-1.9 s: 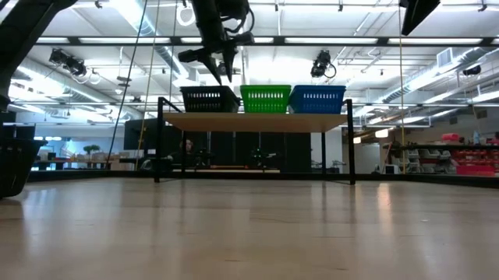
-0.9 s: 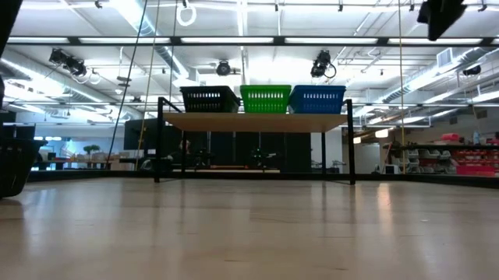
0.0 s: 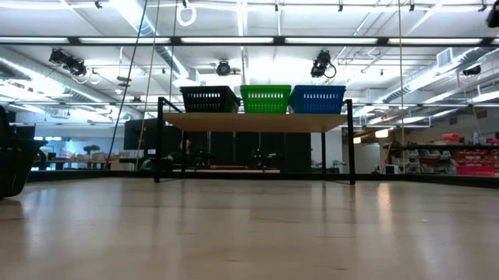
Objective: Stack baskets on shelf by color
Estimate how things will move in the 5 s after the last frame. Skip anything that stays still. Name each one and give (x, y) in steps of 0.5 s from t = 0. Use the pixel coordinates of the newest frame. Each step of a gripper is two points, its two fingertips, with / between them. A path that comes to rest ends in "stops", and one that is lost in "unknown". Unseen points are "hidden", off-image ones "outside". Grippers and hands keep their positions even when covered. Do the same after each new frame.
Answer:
blue plastic basket: hidden hidden hidden hidden hidden (470, 92) (416, 48) (357, 15) (334, 18) (321, 27) (319, 35)
robot's right gripper: outside outside outside outside outside outside (479, 24)/(478, 24) outside (329, 10)/(329, 10) (314, 21)/(314, 21) (315, 33)/(314, 33)

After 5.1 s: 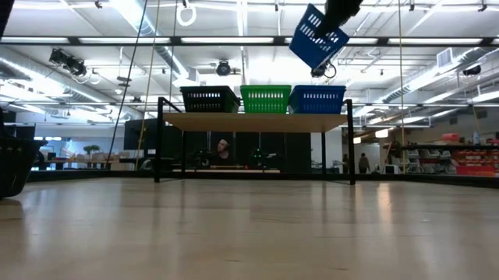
blue plastic basket: (319, 37) (320, 72) (322, 75) (319, 84) (317, 93) stops
robot's left gripper: outside outside outside outside outside outside outside (155, 46)/(173, 39) (35, 87)/(64, 90) outside/(35, 134) outside/(19, 161)
robot's right gripper: (315, 38)/(315, 38) (321, 73)/(321, 73) (326, 76)/(326, 76) (324, 75)/(322, 76) (325, 80)/(322, 82) (322, 40)/(321, 46) (333, 15)/(333, 32) outside/(338, 18) (341, 1)/(336, 19) (344, 5)/(337, 22) (346, 10)/(340, 27)

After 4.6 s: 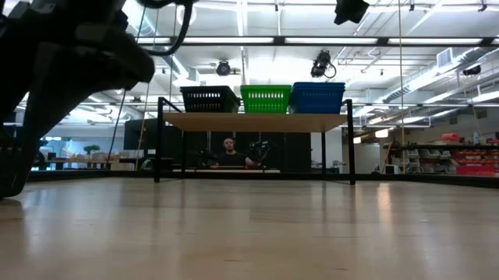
black plastic basket: (8, 167) (10, 168) (18, 156) (53, 97) (107, 83) (160, 68) (204, 59) (208, 68) (209, 75) (208, 77) (209, 82)
robot's left gripper: outside/(29, 140) outside/(17, 170) (12, 171)/(13, 171) (92, 102)/(93, 102) (188, 59)/(189, 59) (216, 33)/(216, 33) (212, 48)/(212, 48) (220, 57)/(220, 57) (215, 68)/(215, 68) (217, 70)/(216, 70) (216, 72)/(216, 72)
robot's right gripper: (344, 6)/(337, 23) (346, 11)/(341, 27) (360, 15)/(355, 32) (364, 12)/(359, 27) (357, 17)/(353, 29) (349, 24)/(349, 34) (346, 27)/(350, 38) stops

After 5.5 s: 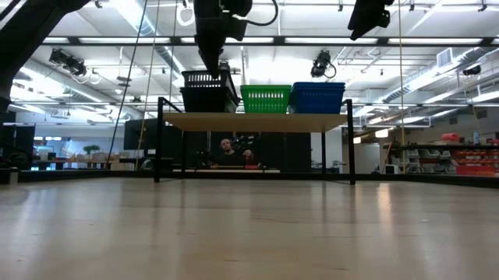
black plastic basket: (209, 86) (209, 88) (209, 92) (208, 96) (208, 98) (208, 98) (208, 98) (208, 98) (208, 98) (205, 97) (201, 96)
robot's left gripper: (215, 79)/(215, 77) (216, 78)/(219, 75) (224, 61)/(226, 57) (211, 78)/(212, 74) (206, 85)/(206, 81) (208, 84)/(208, 81) (214, 84)/(212, 81) (207, 74)/(204, 72) (200, 93)/(196, 90) (193, 101)/(190, 99) (189, 100)/(189, 99)

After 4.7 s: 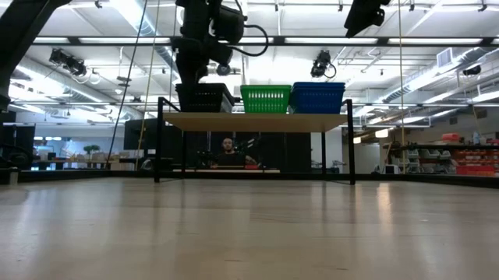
green plastic basket: (265, 99) (265, 99) (265, 99) (265, 99) (265, 99) (265, 99) (265, 99) (263, 99) (257, 99) (254, 99) (253, 99)
robot's left gripper: (191, 100)/(189, 99) (189, 100)/(189, 99) (186, 99)/(186, 99) (186, 99)/(185, 99) (221, 57)/(221, 55) (267, 58)/(269, 56) (259, 90)/(261, 90) (251, 94)/(251, 93) (247, 95)/(248, 94) (239, 95)/(240, 95) (241, 74)/(242, 72)

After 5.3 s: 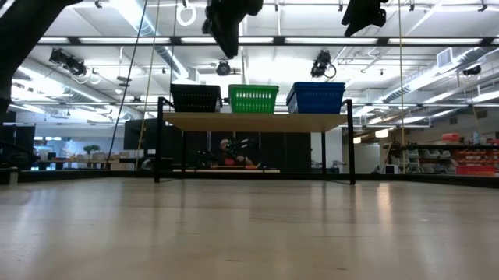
green plastic basket: hidden hidden hidden hidden hidden hidden hidden (131, 79) (209, 61) (236, 54) (249, 46)
robot's left gripper: (231, 60)/(235, 57) (225, 29)/(237, 19) outside outside outside outside outside (161, 60)/(162, 60) (231, 49)/(232, 49) (241, 33)/(241, 33) (260, 32)/(261, 32)
robot's right gripper: (343, 25)/(346, 35) (349, 22)/(349, 34) (355, 17)/(353, 31) (358, 16)/(358, 31) (360, 7)/(362, 24) (364, 1)/(364, 20) (365, 3)/(363, 20) (366, 4)/(362, 21) (364, 11)/(359, 26) (361, 22)/(361, 35) (361, 25)/(365, 38)

